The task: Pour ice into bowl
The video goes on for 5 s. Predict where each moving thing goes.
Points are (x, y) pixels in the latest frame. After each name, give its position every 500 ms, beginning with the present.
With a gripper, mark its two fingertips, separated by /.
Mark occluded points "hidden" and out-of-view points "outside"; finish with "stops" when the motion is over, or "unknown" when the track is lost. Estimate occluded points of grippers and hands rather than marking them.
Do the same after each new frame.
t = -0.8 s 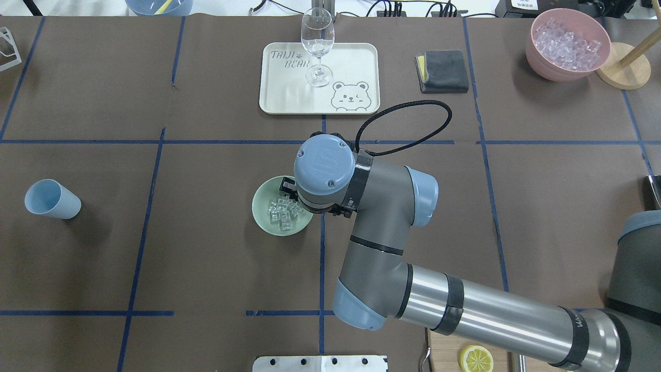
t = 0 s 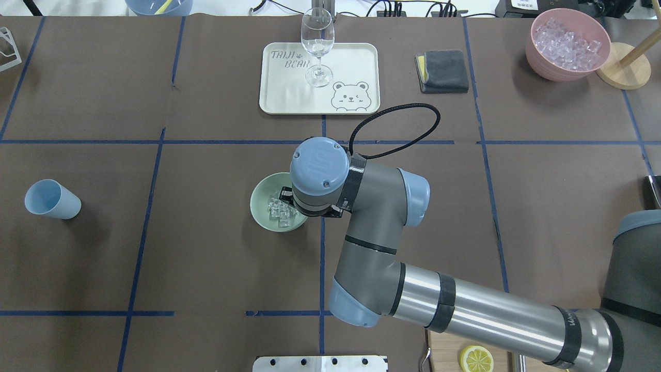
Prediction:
green bowl with ice: (280, 203) (358, 185) (474, 176) (534, 188) (557, 194) (554, 199) (553, 204) stops
robot's right gripper: (311, 210)/(313, 211) (370, 194)/(372, 194) (495, 184)/(497, 184) (574, 193)/(576, 193) (576, 197)/(578, 197) (574, 202)/(576, 203) (572, 207)/(574, 207) (570, 207)/(581, 208) (580, 200)/(612, 203) (631, 181)/outside outside

